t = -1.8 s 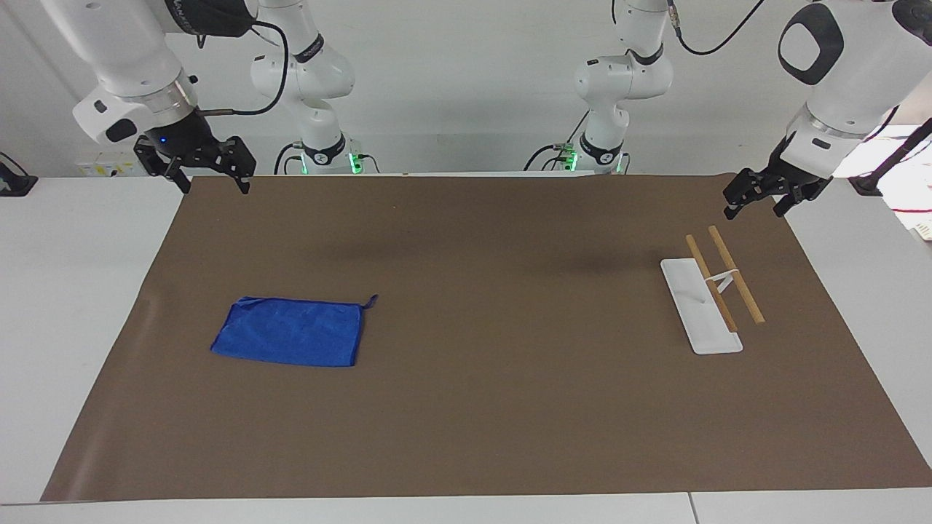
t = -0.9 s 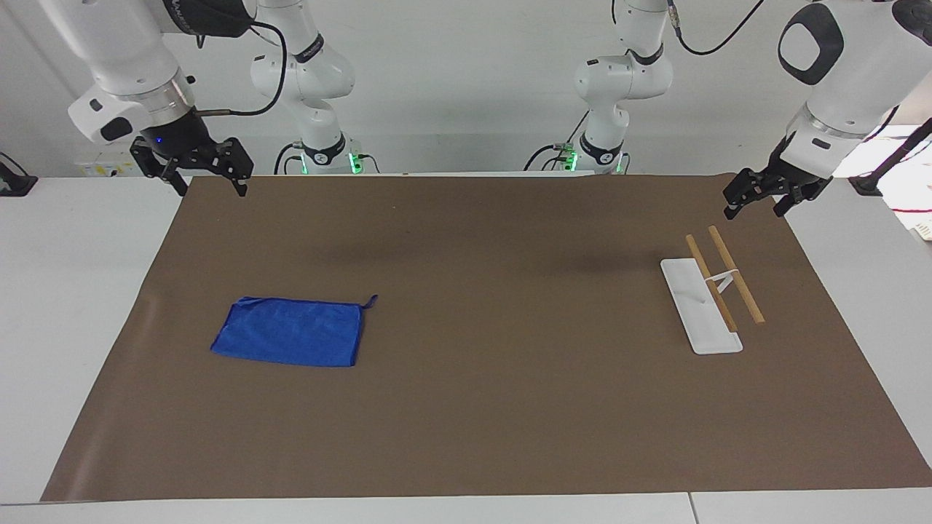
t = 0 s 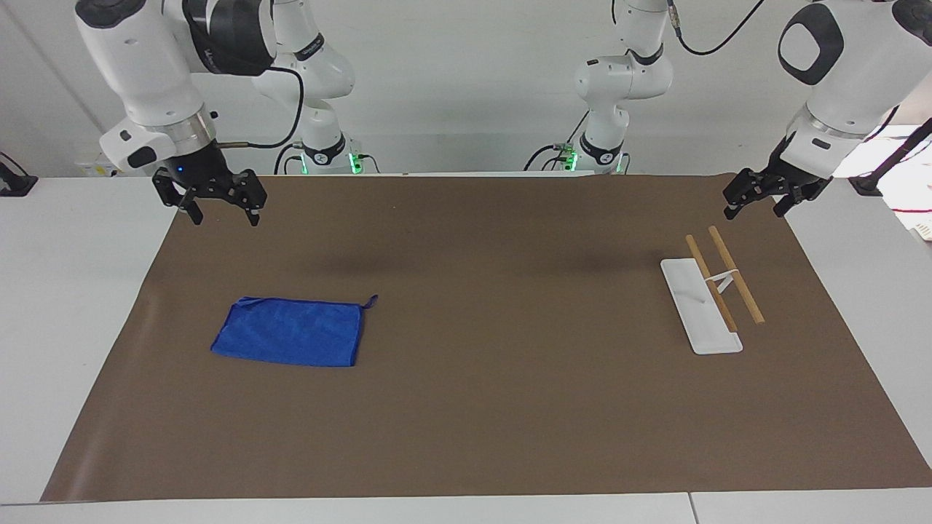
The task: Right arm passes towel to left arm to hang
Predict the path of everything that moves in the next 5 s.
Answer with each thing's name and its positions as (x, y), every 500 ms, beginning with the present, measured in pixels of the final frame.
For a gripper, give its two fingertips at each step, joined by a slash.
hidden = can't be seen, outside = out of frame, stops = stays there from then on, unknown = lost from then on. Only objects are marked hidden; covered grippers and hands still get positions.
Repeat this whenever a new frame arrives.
blue towel: (290, 330) (290, 330) (290, 330) (289, 331) (296, 334) (305, 332) (416, 304) (519, 274) (580, 248) (601, 231) (599, 232)
robot's left gripper: (731, 215)/(777, 213) (731, 215)/(777, 213) (731, 215)/(777, 213) (731, 215)/(777, 213) (731, 215)/(777, 213) (731, 215)/(777, 213) (731, 215)/(777, 213) (731, 215)/(777, 213) (722, 216)/(769, 214) (677, 219)/(718, 213) (650, 226)/(672, 204)
robot's right gripper: (200, 222)/(253, 224) (232, 294)/(278, 293) (245, 324)/(287, 323) (254, 323)/(288, 324) (273, 324)/(275, 325) (298, 309)/(299, 310) (402, 282)/(404, 283) (527, 263)/(529, 264) (578, 233)/(579, 234) (598, 217)/(598, 218) (597, 218)/(598, 218)

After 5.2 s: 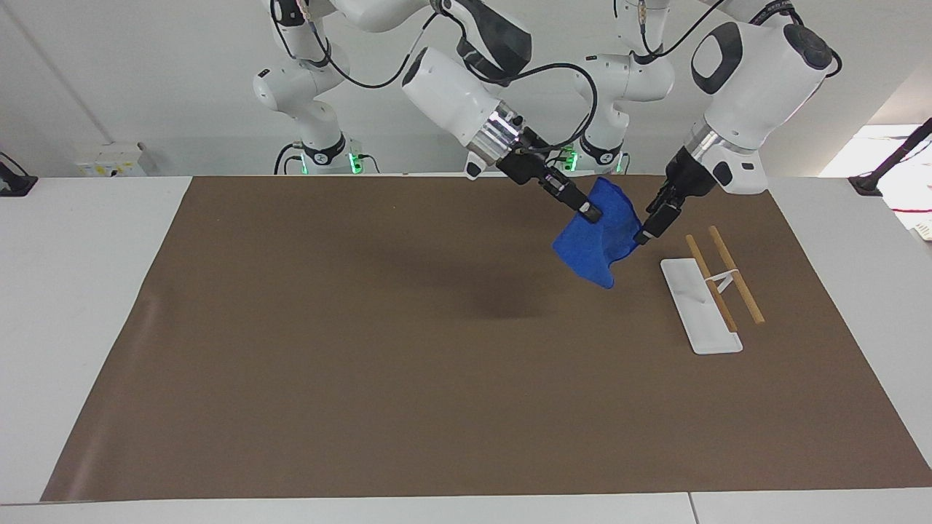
blue towel: (599, 233) (599, 233) (600, 236) (612, 248) (657, 271) (686, 271) (725, 279) (735, 279) (739, 276) (744, 279) (740, 285)
robot's left gripper: (641, 240)/(652, 214) (632, 251)/(630, 223) (631, 245)/(631, 243) (636, 246)/(635, 245) (672, 252)/(672, 251) (709, 254)/(709, 253) (757, 263)/(757, 262) (782, 262)/(782, 262) (782, 253)/(782, 252) (799, 266)/(799, 266) (788, 273)/(788, 272)
robot's right gripper: (598, 218)/(598, 218) (598, 218)/(598, 218) (598, 219)/(598, 219) (583, 234)/(588, 236) (488, 291)/(515, 289) (369, 329)/(406, 327) (287, 298)/(335, 299) (200, 226)/(250, 234) (185, 200)/(237, 208) (202, 200)/(253, 208) (199, 200)/(250, 208)

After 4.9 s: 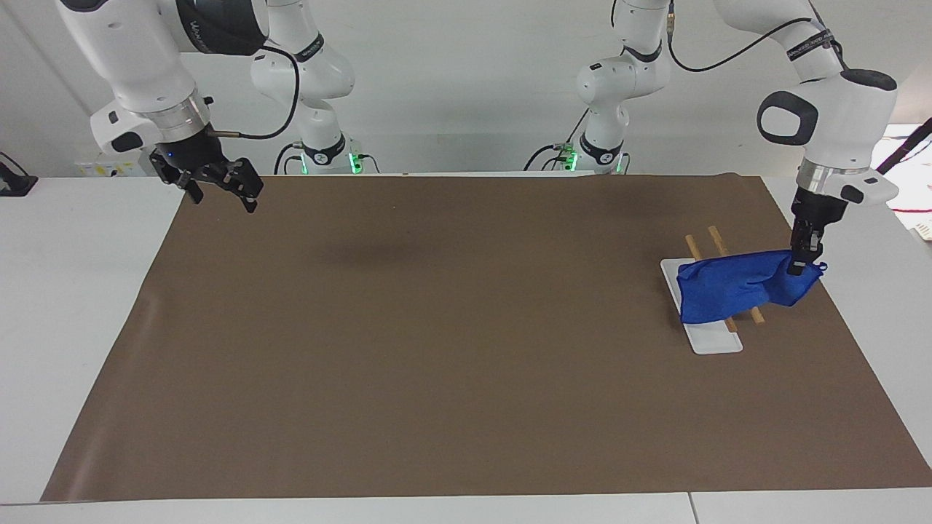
blue towel: (743, 284) (731, 288) (720, 291) stops
robot's left gripper: (794, 273)/(794, 272) (779, 274)/(778, 273) (787, 273)/(785, 261) (800, 265)/(804, 245) (802, 265)/(821, 249) (735, 263)/(768, 254) (703, 242)/(743, 236) (711, 229)/(752, 224) (735, 227)/(776, 222) stops

